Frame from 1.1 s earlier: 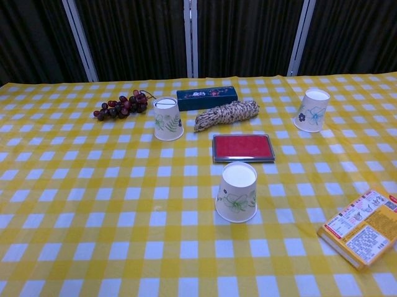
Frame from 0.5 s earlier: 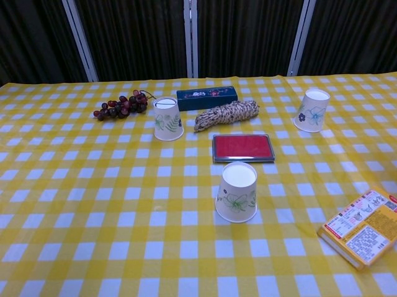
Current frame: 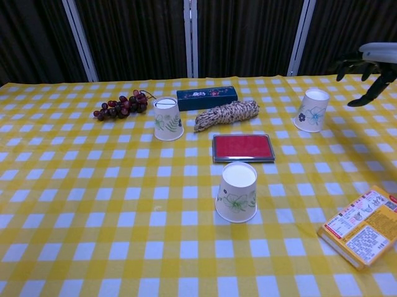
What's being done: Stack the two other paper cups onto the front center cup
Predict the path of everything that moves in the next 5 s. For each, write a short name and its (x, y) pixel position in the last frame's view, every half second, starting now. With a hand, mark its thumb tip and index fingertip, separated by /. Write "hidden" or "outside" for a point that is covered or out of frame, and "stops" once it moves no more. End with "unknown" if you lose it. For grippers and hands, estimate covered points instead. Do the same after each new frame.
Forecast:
white floral paper cup: (311, 111) (311, 111) (310, 106) (303, 97) (285, 107) (265, 136) (245, 156) (238, 180) (238, 186) stops
right robot hand: (348, 105)/(325, 70) (318, 104)/(305, 79) (313, 101)/(305, 82) (308, 90)/(299, 69) (296, 100)/(273, 76) (278, 133)/(245, 110) (257, 155)/(220, 129) (280, 166)/(215, 108) (307, 159)/(235, 90) outside outside

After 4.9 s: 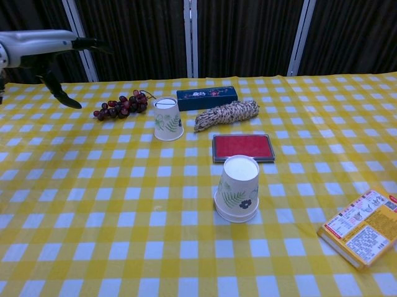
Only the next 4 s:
floral paper cup with black marking: (167, 119) (167, 119) (167, 118) (171, 114) (191, 105) (214, 122) (231, 139) (238, 158) (237, 177)
left robot hand: (81, 107)/(112, 53) (158, 106)/(175, 84) (167, 116)/(181, 97) (171, 110)/(180, 95) (186, 99)/(202, 79) (206, 115)/(230, 94) (225, 137)/(251, 116) (235, 157)/(260, 137) (226, 179)/(275, 134)

